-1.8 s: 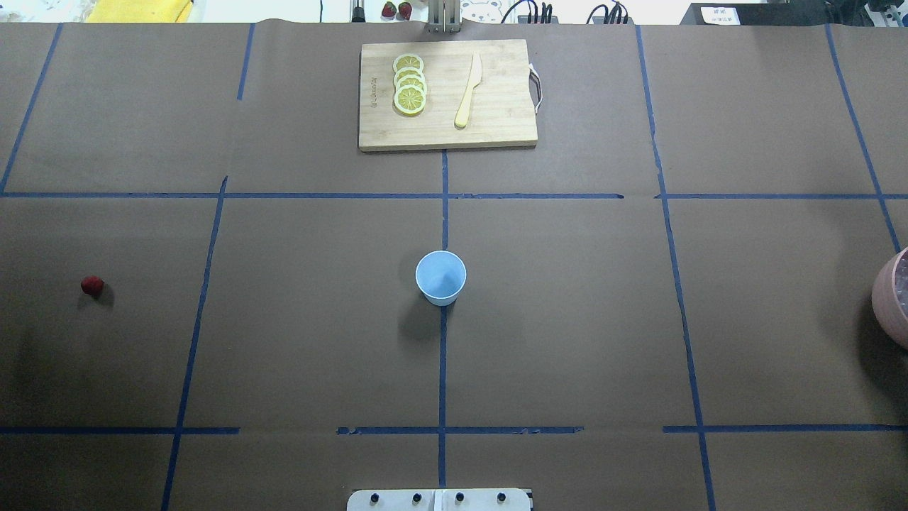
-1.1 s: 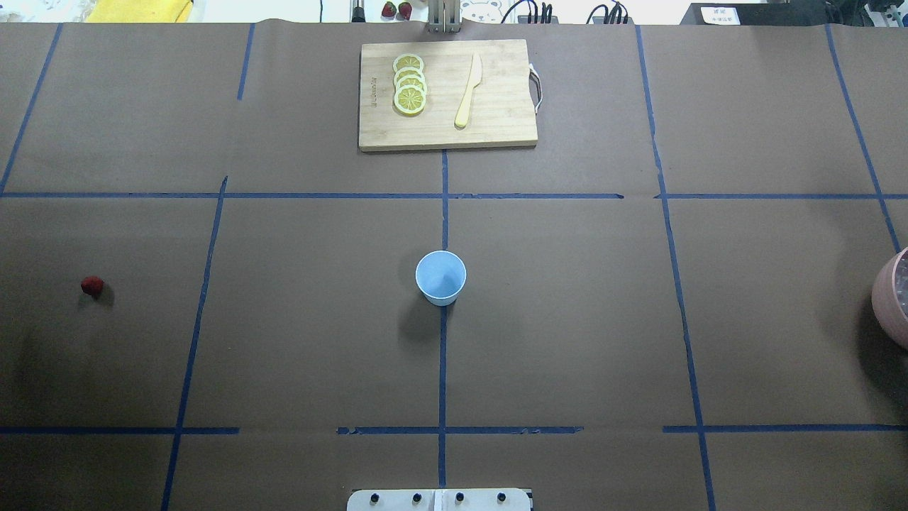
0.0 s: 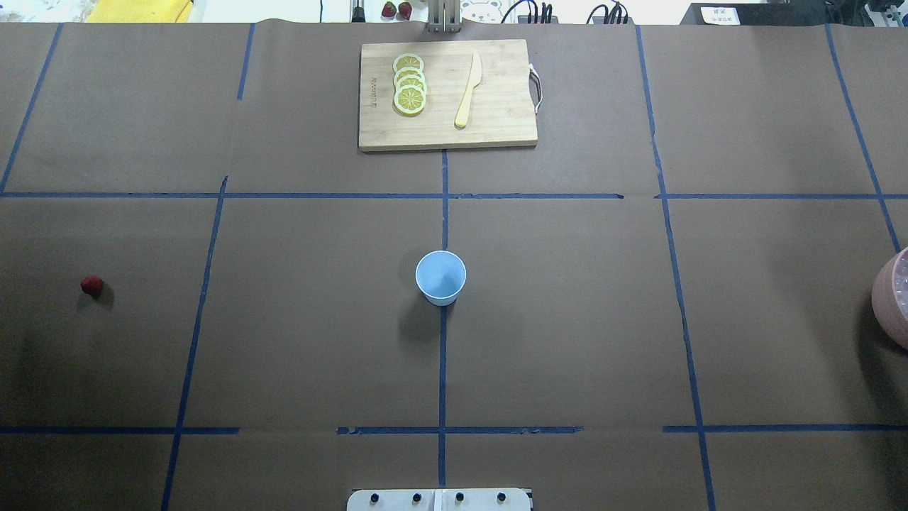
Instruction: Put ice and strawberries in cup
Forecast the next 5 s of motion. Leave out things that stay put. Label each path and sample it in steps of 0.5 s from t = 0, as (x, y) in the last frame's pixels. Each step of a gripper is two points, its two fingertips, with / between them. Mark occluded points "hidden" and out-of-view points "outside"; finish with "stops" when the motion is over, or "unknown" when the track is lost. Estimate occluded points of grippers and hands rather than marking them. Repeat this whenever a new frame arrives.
clear ice cube: hidden hidden (731, 151) (666, 175) (544, 212) (451, 232) (441, 248) (441, 261) (441, 268) (437, 282) (437, 282)
robot's right gripper: outside outside (721, 148)/(736, 147) (582, 198)/(598, 197) (492, 221)/(508, 220) (442, 234)/(457, 233) (430, 257)/(444, 255) (436, 266)/(450, 265) (434, 272)/(449, 270) (428, 271)/(452, 270) (428, 250)/(465, 249)

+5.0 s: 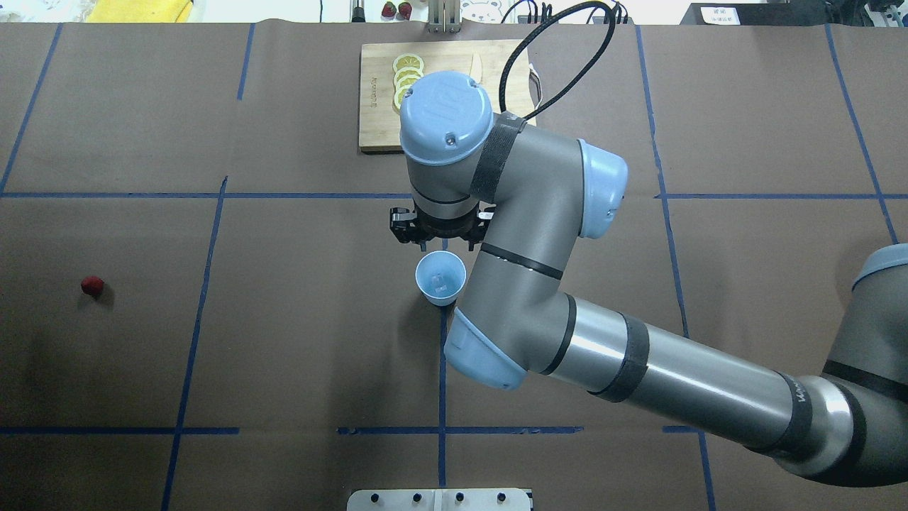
robot's right gripper: (429, 248)/(467, 247) (497, 223)/(560, 221) (630, 208)/(696, 198) (770, 220)/(830, 200) (879, 244)/outside outside outside outside outside outside outside

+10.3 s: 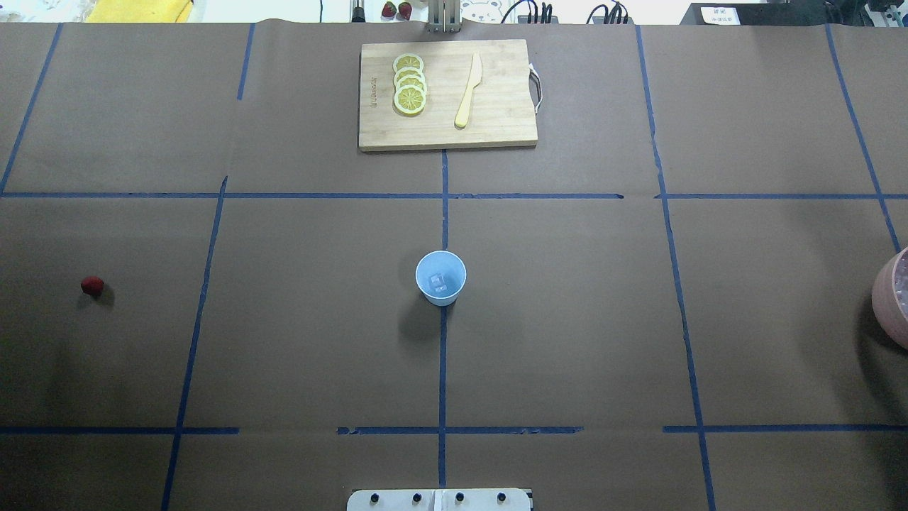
clear ice cube: hidden hidden hidden hidden hidden hidden (478, 260) (452, 270) (447, 275) (447, 277) (441, 282)
robot's right gripper: outside outside (839, 227)/(851, 221) (708, 230)/(721, 227) (590, 244)/(605, 242) (512, 256)/(527, 255) (467, 266)/(481, 265) (444, 275)/(458, 275) (439, 280)/(454, 279) (437, 279)/(452, 279) (425, 278)/(462, 276)

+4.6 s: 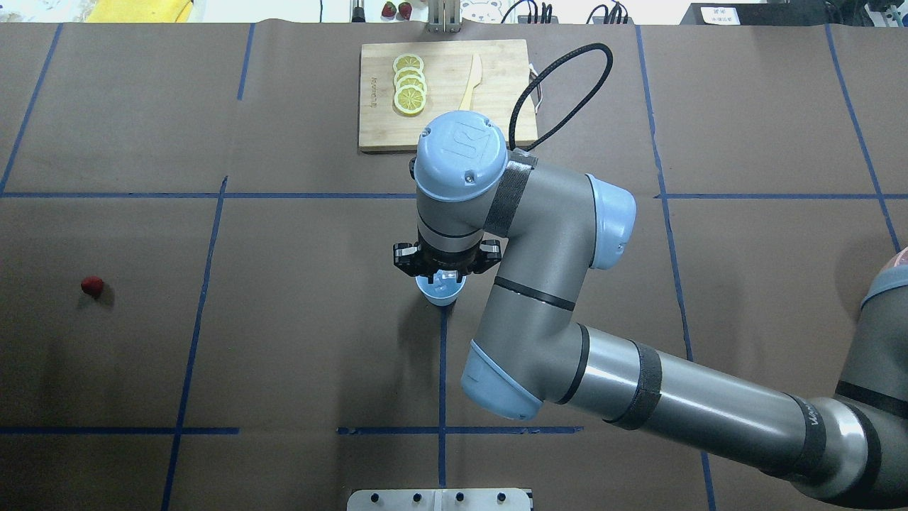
robot's right gripper: (434, 279)/(454, 278) (423, 278)/(462, 276) (417, 266)/(464, 265) (485, 230)/(547, 227) (625, 214)/(689, 204) (773, 216)/(833, 199) (896, 247)/outside outside outside outside outside

